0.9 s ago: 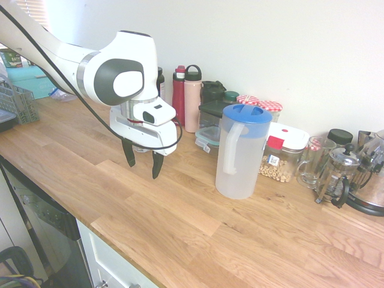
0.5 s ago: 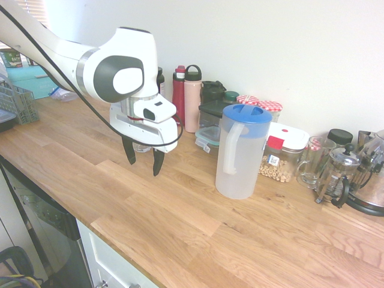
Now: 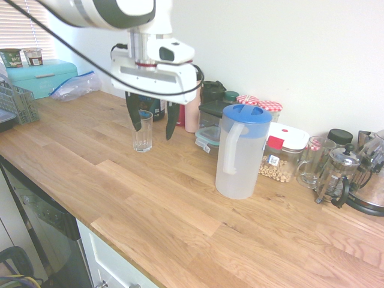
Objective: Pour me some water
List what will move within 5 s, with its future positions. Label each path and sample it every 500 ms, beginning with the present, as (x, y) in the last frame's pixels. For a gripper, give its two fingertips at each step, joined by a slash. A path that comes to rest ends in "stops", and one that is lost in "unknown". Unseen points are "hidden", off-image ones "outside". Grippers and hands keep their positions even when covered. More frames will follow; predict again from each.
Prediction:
translucent pitcher with blue lid: (242, 151) (242, 151) (242, 151) (242, 151) (242, 151) (242, 151) (238, 148) (220, 135) (192, 133) (165, 130) (145, 128)
gripper: (167, 139)/(140, 131) (210, 118)/(178, 111) (244, 144)/(211, 135) (251, 154)/(220, 145) (246, 156)/(222, 149) (239, 155)/(228, 152) (234, 151)/(231, 150) (214, 129)/(211, 129) (179, 111)/(176, 111) (152, 110)/(149, 110) (143, 113)/(140, 113)

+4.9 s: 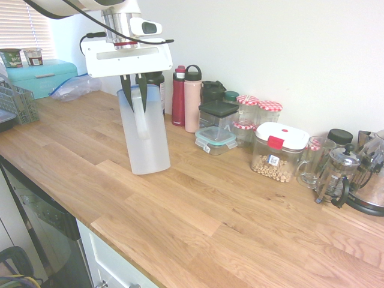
translucent pitcher with blue lid: (145, 128) (147, 128) (150, 128) (152, 128) (149, 128) (150, 130) (162, 122) (174, 112) (192, 124) (211, 141) (213, 142)
gripper: (143, 111)/(140, 112) (149, 110)/(146, 111) (150, 106)/(147, 107) (152, 103)/(150, 104) (149, 103)/(146, 104) (151, 104)/(148, 105) (153, 104)/(151, 105) (171, 90)/(168, 90) (197, 113)/(194, 113) (210, 134)/(207, 133) (209, 147)/(206, 146)

